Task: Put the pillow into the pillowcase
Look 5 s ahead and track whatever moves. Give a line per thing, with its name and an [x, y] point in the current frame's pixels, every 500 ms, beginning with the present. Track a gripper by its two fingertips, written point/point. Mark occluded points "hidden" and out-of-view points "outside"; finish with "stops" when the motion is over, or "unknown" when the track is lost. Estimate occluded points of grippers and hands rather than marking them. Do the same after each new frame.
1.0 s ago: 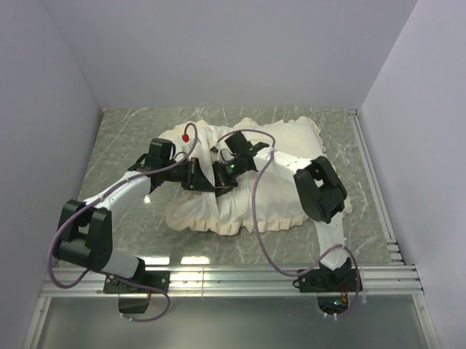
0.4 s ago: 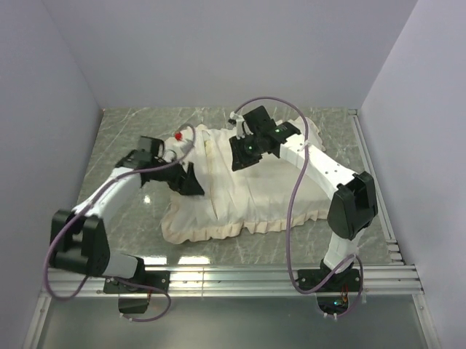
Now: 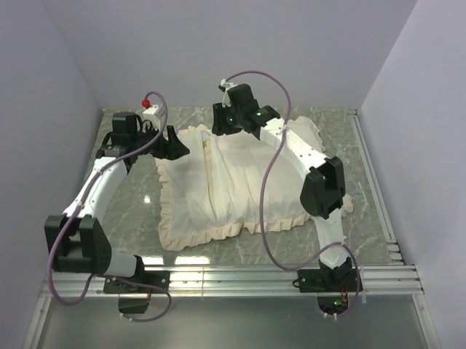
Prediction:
ruffled pillowcase with pillow: [248, 180] [248, 180] [245, 184] [250, 189] [253, 191] [249, 189] [239, 178] [245, 172] [245, 172] [245, 169] [245, 134]
robot's left gripper: [175, 148]/[189, 151] [172, 156]/[186, 155] [181, 160]/[188, 158] [196, 162]/[198, 162] [158, 145]/[170, 146] [168, 158]/[180, 158] [198, 137]/[208, 136] [137, 149]/[154, 155] [153, 207]/[164, 223] [159, 210]/[159, 210] [136, 131]/[136, 131]
robot's right gripper: [213, 132]/[222, 130] [212, 141]/[212, 141] [196, 140]/[196, 140] [202, 169]/[209, 168] [301, 124]/[312, 126] [305, 174]/[310, 176] [305, 162]/[306, 162] [327, 190]/[348, 188] [325, 211]/[344, 202] [330, 207]/[330, 207] [355, 133]/[355, 133]

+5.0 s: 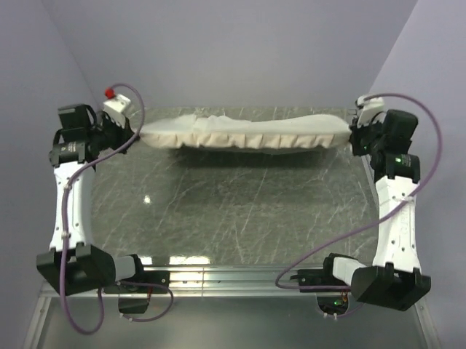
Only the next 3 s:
ruffled pillowcase with pillow: [245, 133] [243, 147] [242, 160] [242, 166] stops
robot's left gripper: [138, 137]/[138, 137] [104, 102]/[104, 102] [141, 118]/[148, 118] [124, 148]/[138, 150] [144, 213]/[157, 218] [148, 206]/[148, 206] [126, 204]/[138, 209]
robot's right gripper: [353, 137]/[353, 137] [395, 113]/[395, 113] [324, 125]/[335, 124] [351, 169]/[368, 168] [331, 212]/[345, 210] [338, 211]/[338, 211] [337, 213]/[354, 211]

